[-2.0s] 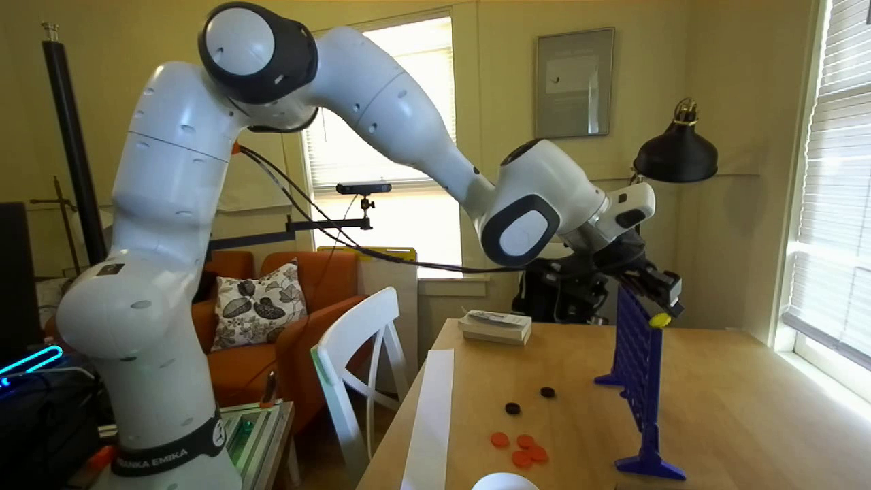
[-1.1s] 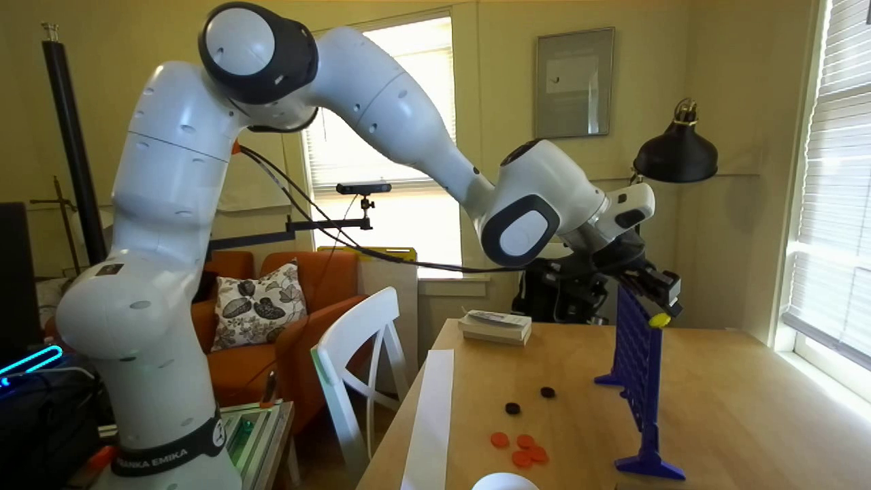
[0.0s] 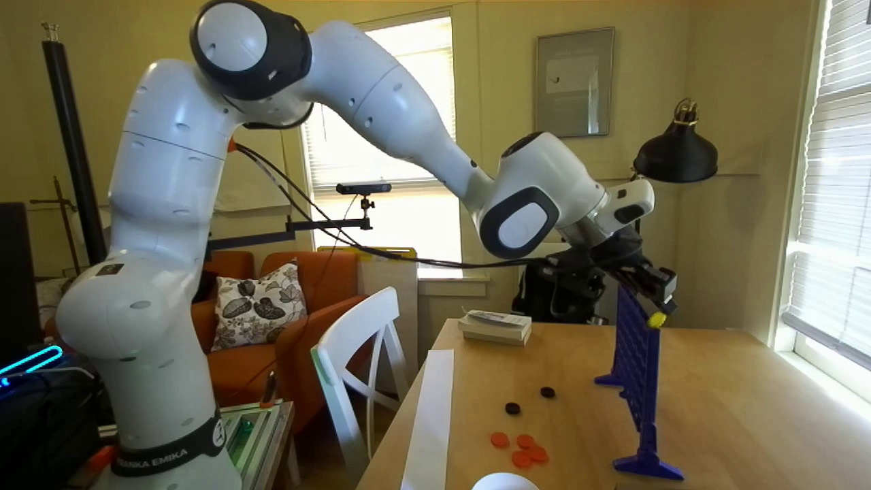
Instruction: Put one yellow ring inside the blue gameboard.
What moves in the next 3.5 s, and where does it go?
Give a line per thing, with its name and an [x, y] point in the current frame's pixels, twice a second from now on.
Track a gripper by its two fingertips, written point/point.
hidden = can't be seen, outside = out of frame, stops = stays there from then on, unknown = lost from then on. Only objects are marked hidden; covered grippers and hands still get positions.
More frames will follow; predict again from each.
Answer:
gripper: [671, 309]/[671, 309] [668, 307]/[668, 307] [665, 307]/[664, 307] [660, 305]/[660, 305] [633, 287]/[624, 285] [611, 290]/[583, 282] [561, 292]/[532, 279] [534, 301]/[509, 285]

